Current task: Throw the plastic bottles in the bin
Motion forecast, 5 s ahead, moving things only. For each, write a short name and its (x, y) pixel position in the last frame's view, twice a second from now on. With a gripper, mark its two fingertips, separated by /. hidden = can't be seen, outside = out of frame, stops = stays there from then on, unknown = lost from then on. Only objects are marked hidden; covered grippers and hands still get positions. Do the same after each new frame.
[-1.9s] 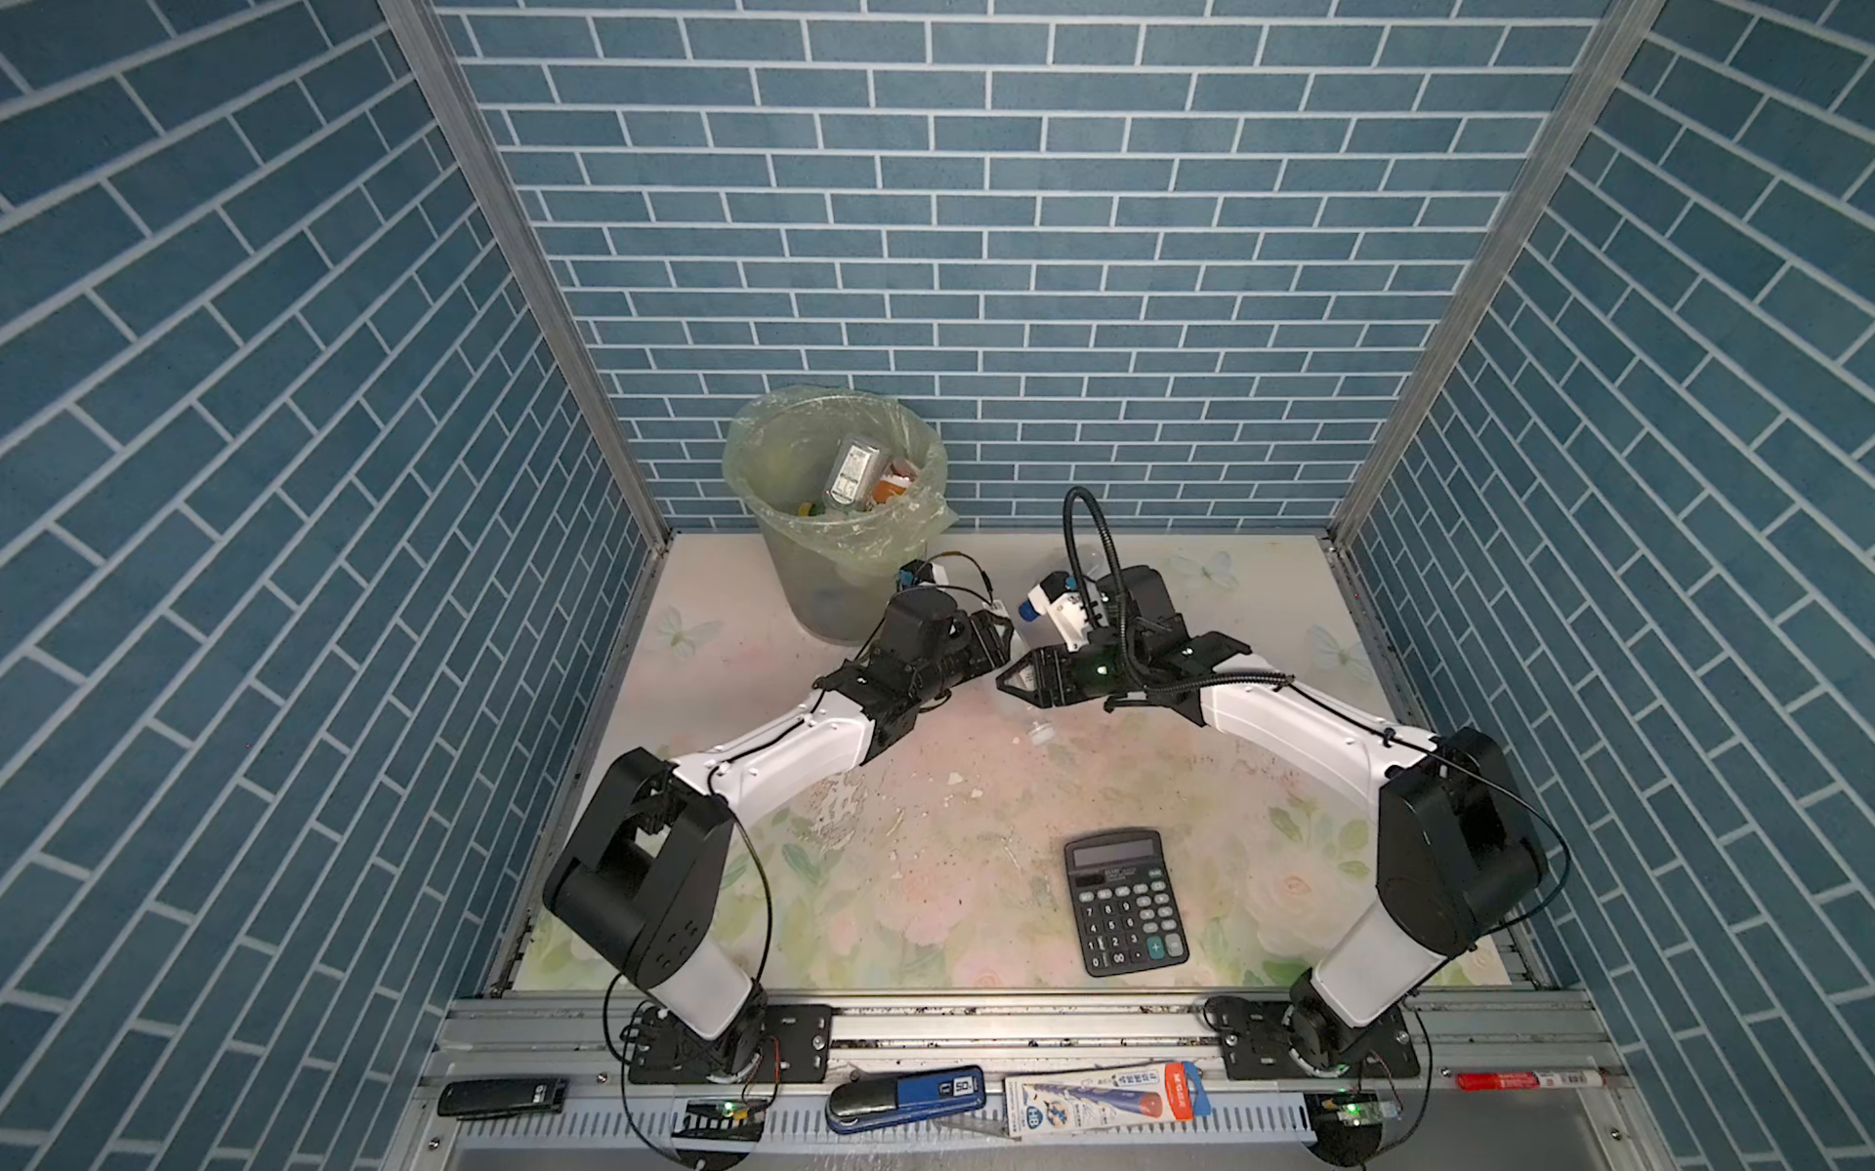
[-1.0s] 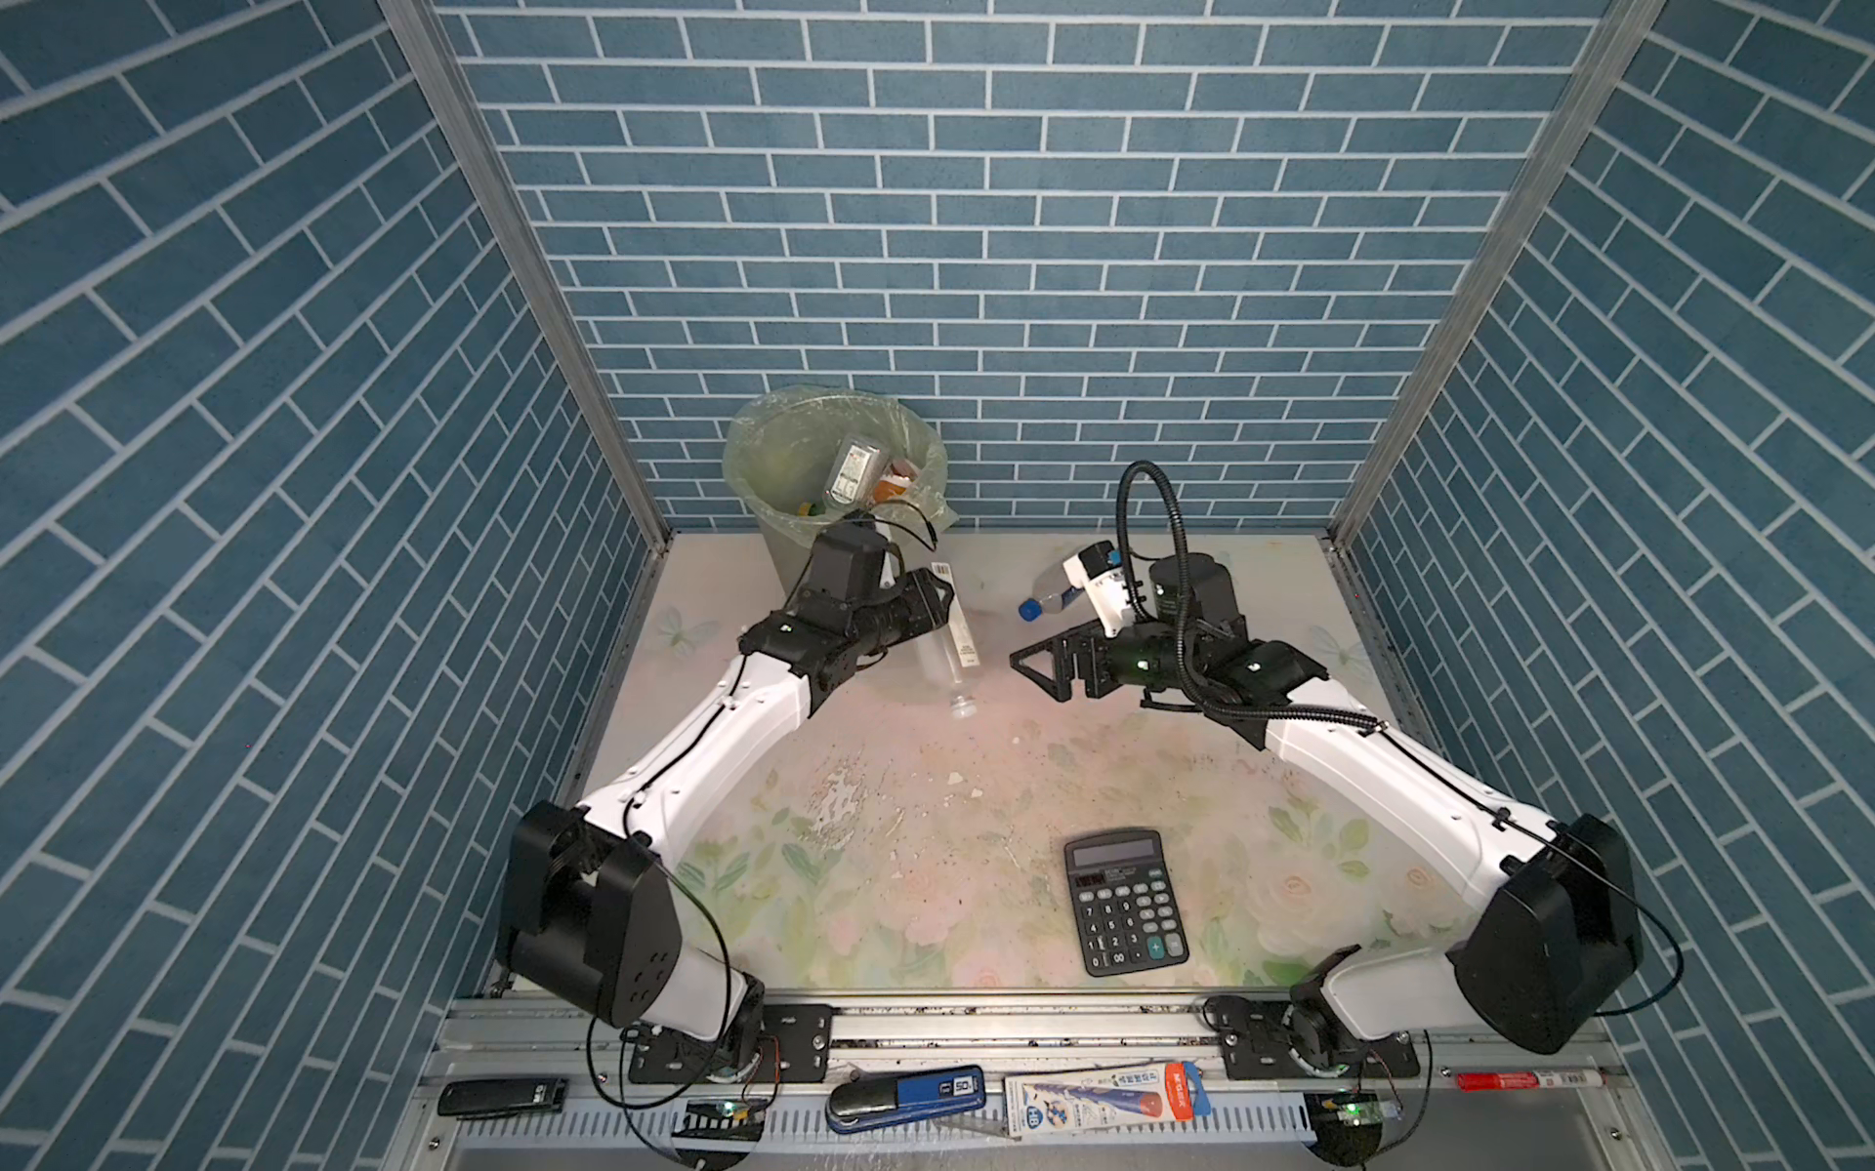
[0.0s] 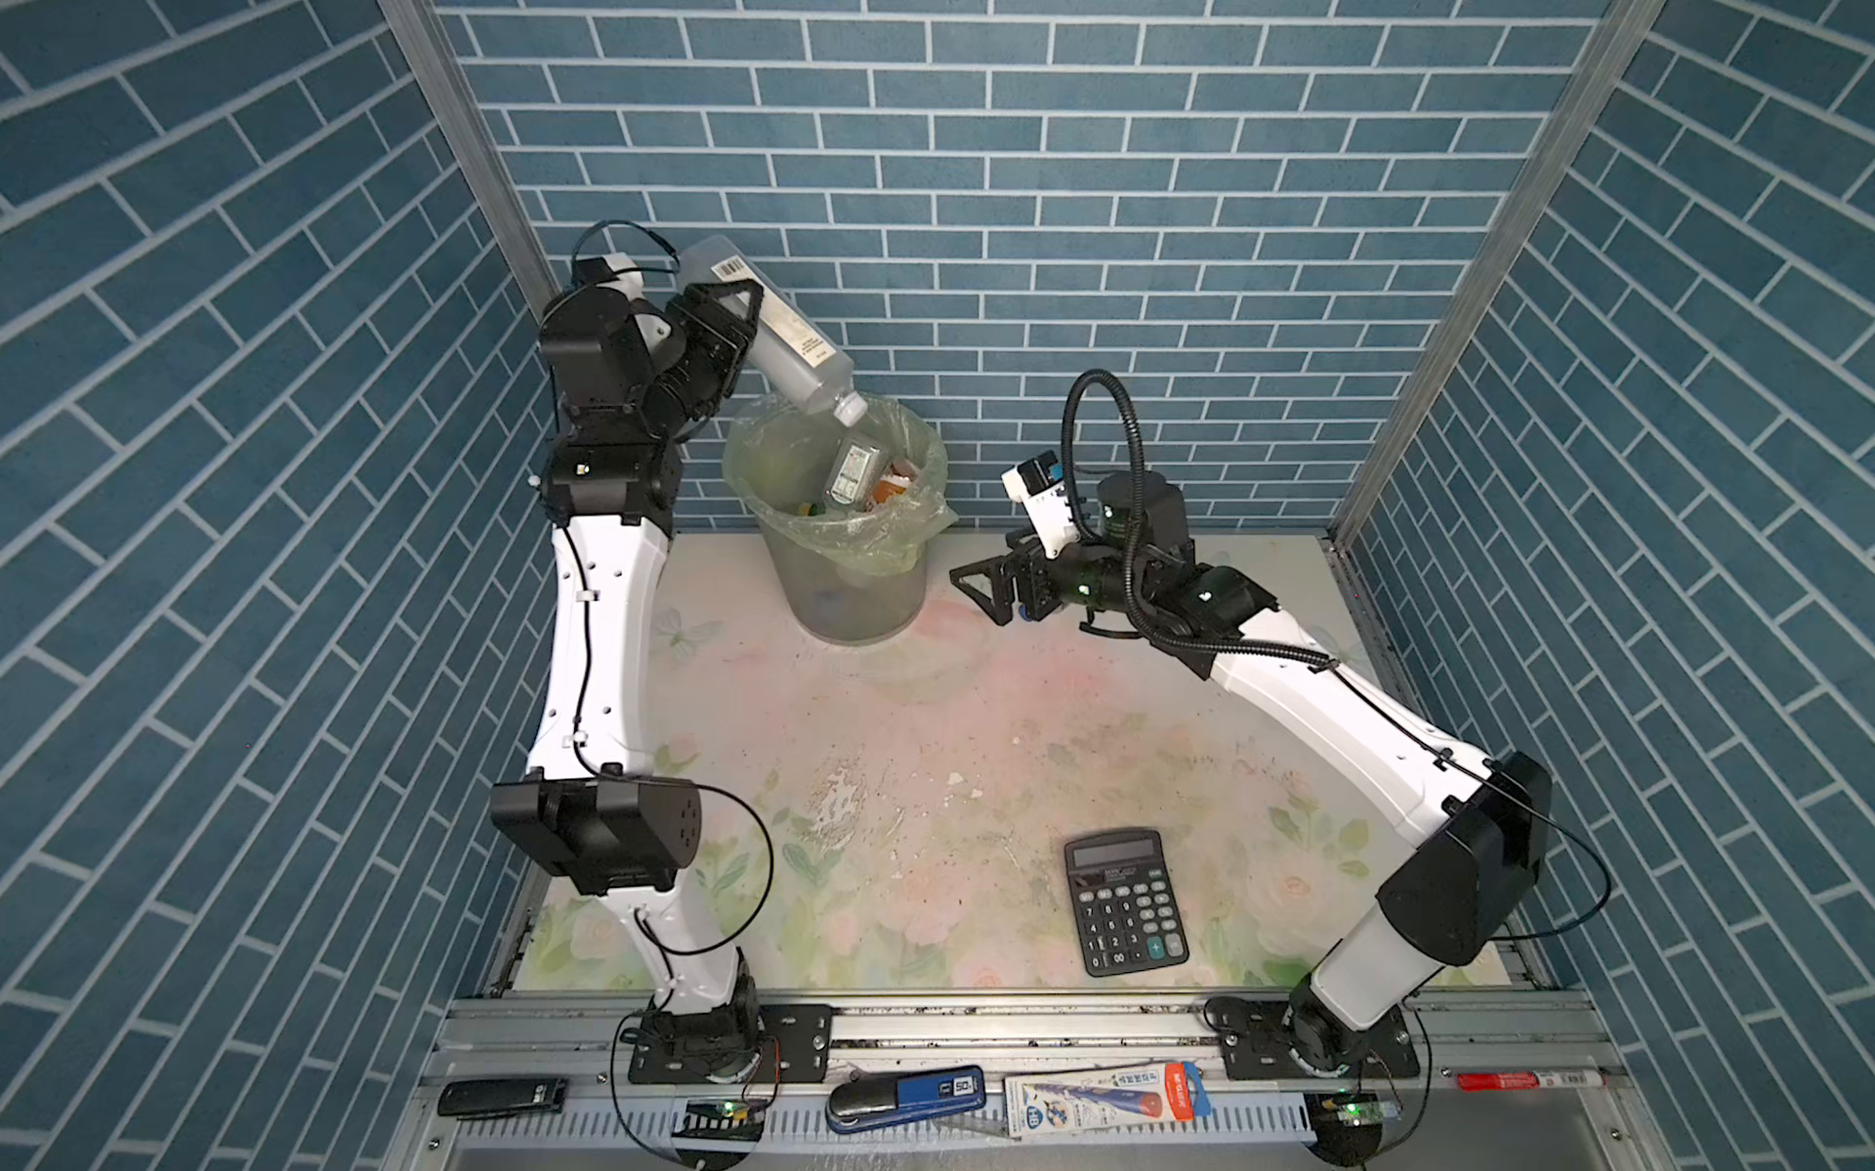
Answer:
clear bottle with white cap: (770, 328) (820, 416) (782, 492) stops
bottle with blue cap and label: hidden hidden hidden hidden (1066, 583) (1066, 583) (1066, 583) (1069, 589) (1079, 603) (1075, 644) (1054, 695)
robot's left gripper: (742, 324)/(756, 288) (767, 376)/(780, 312) (786, 389)/(810, 326) (835, 397)/(874, 343) (956, 513)/(1021, 494) (989, 648)/(1055, 647) (985, 666)/(1049, 664) (982, 672)/(1044, 667) (978, 676)/(1039, 670) (950, 690)/(1013, 678) (944, 697)/(1003, 676)
robot's right gripper: (952, 576)/(1004, 541) (951, 577)/(1004, 542) (952, 587)/(1004, 553) (979, 592)/(1035, 563) (1094, 555)/(1157, 561) (1080, 573)/(1137, 589) (1061, 568)/(1113, 585) (1045, 567)/(1097, 584) (1051, 583)/(1087, 593) (1041, 650)/(1073, 651) (1033, 707)/(1065, 703)

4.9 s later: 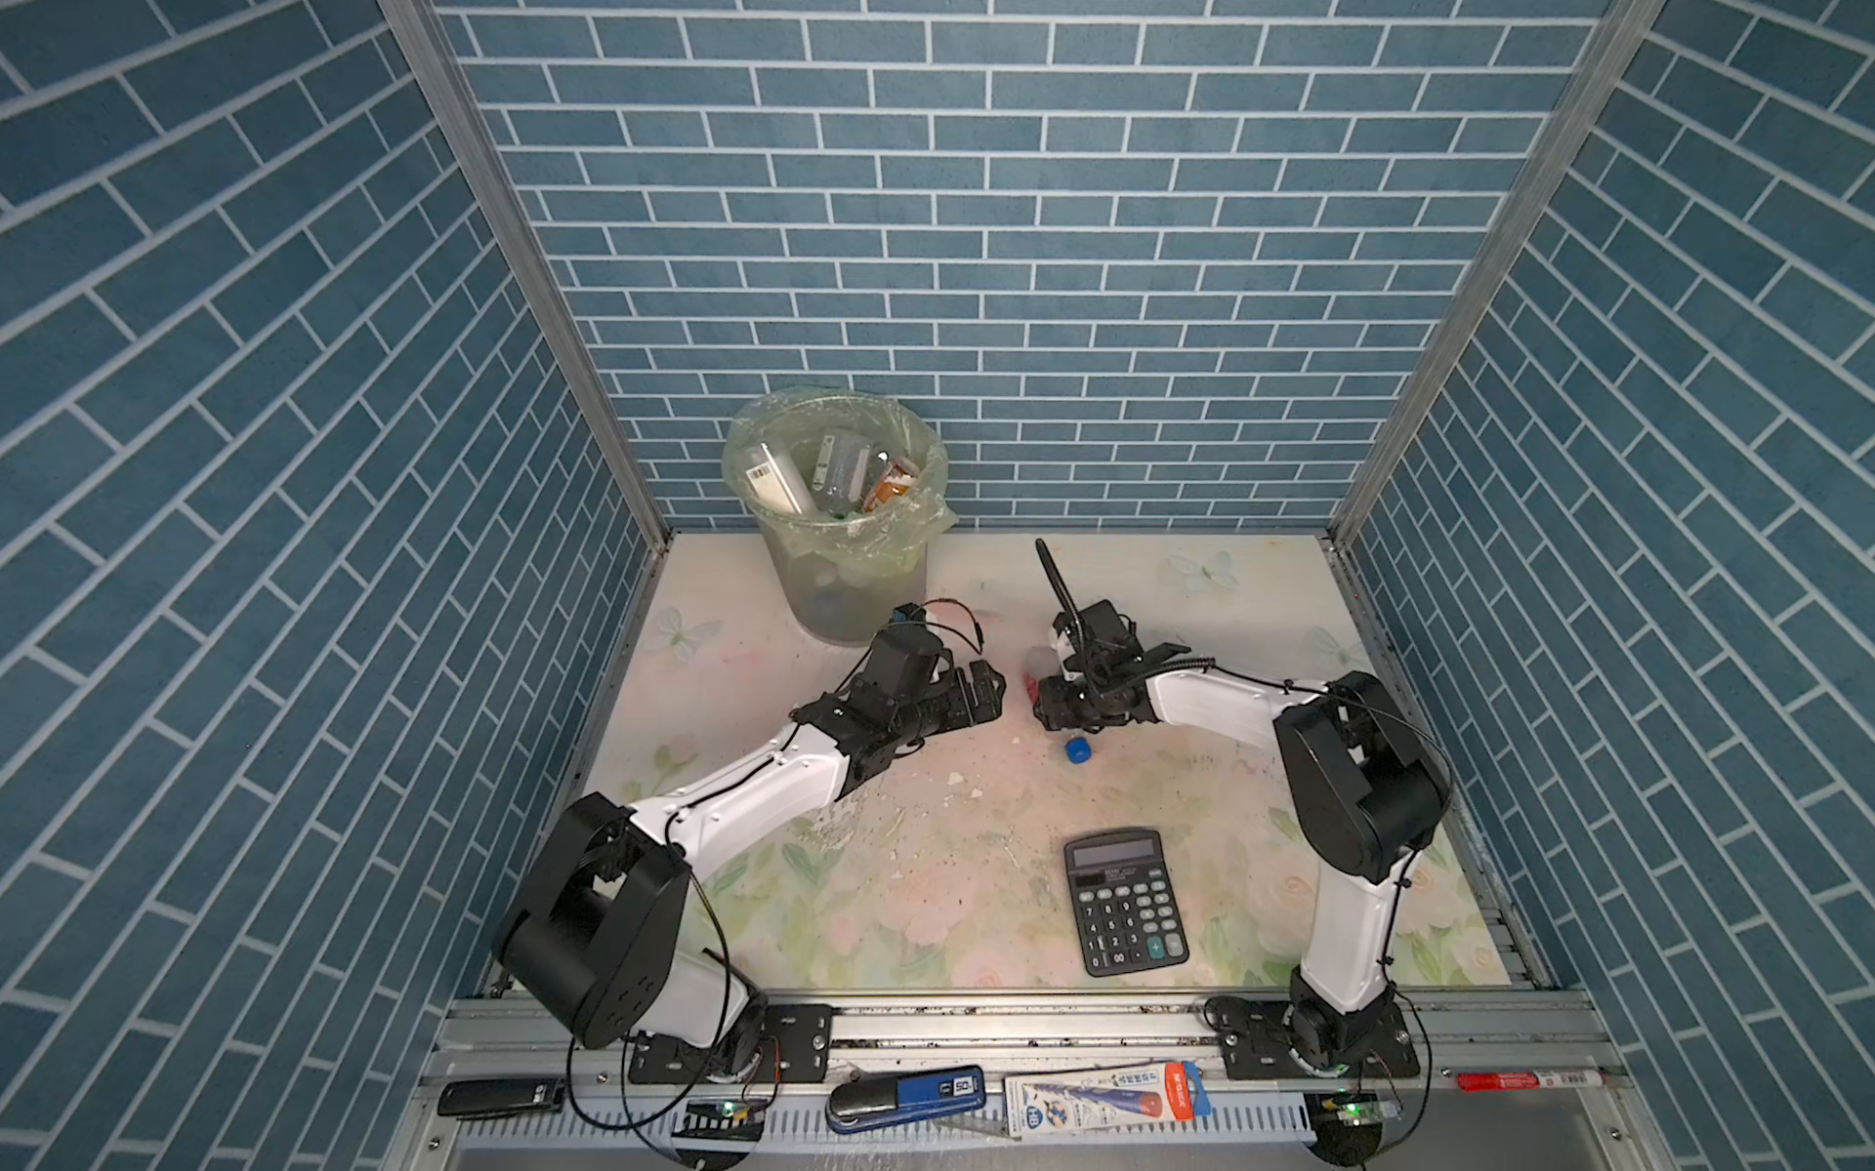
bottle with blue cap and label: (1058, 700) (1044, 681) (1027, 683) (1018, 687) (1004, 687) (988, 685) (940, 615) (872, 512) (827, 416) (827, 408) (855, 475)
robot's left gripper: (940, 699)/(1002, 682) (962, 691)/(1015, 665) (963, 665)/(1014, 639) (966, 663)/(1011, 640) (975, 657)/(1004, 642) (954, 657)/(983, 642) (906, 595)/(939, 582) (820, 464)/(857, 450) (703, 319)/(743, 299) (769, 410)/(818, 369) (761, 350)/(816, 310)
robot's right gripper: (1036, 711)/(1068, 707) (1012, 683)/(1040, 676) (1002, 694)/(1027, 686) (993, 700)/(1017, 690) (987, 705)/(1012, 694) (980, 710)/(1021, 689) (994, 687)/(1041, 658) (979, 602)/(1030, 565) (962, 585)/(1014, 548) stops

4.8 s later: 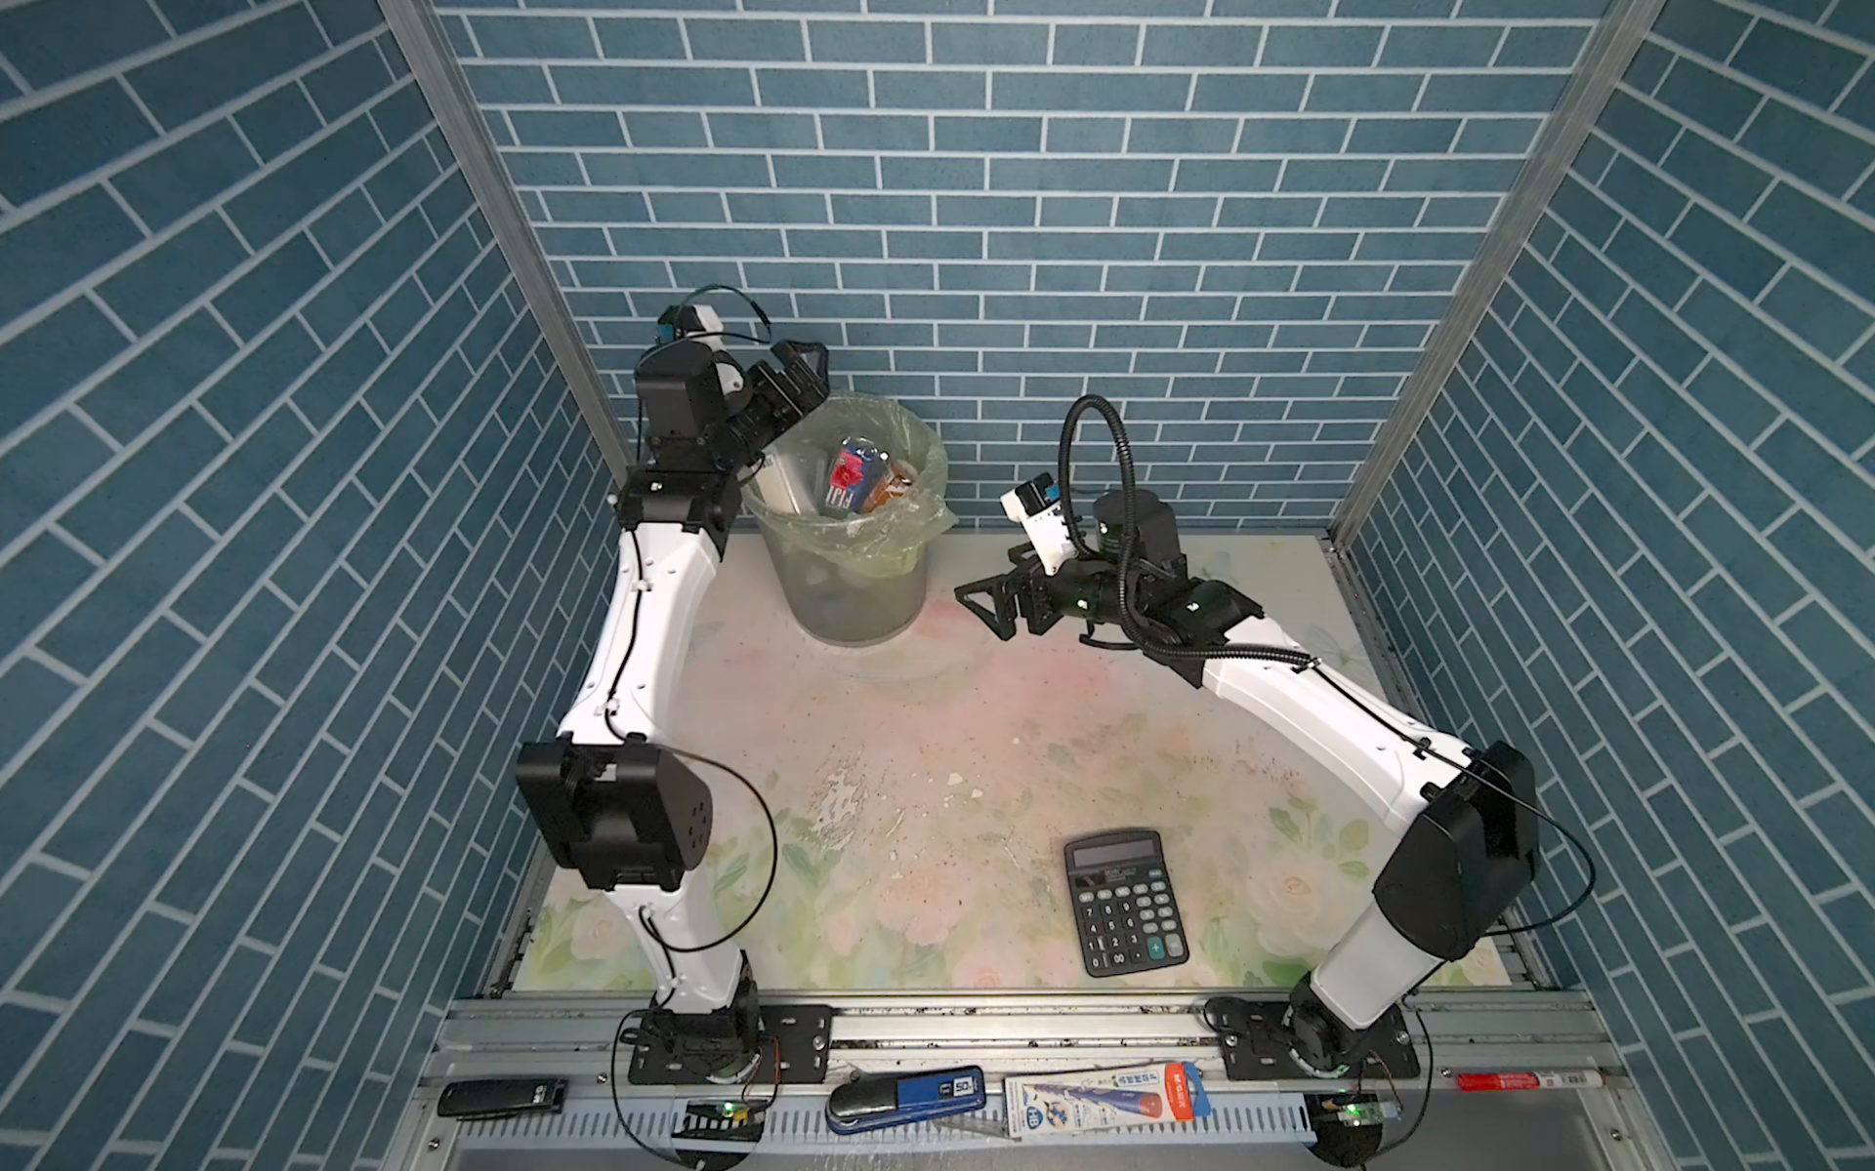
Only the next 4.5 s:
robot's left gripper: (772, 390)/(823, 349) (779, 382)/(836, 347) (751, 498)/(826, 483) (681, 690)/(758, 657) (656, 755)/(731, 725) (722, 697)/(795, 693) stops
robot's right gripper: (957, 593)/(1007, 556) (964, 591)/(1016, 555) (1085, 554)/(1159, 539) (1219, 609)/(1300, 617) (1244, 642)/(1325, 655) (1258, 667)/(1336, 680) (1274, 680)/(1352, 698) (1290, 688)/(1365, 709) (1264, 695)/(1338, 711) (1257, 696)/(1330, 710)

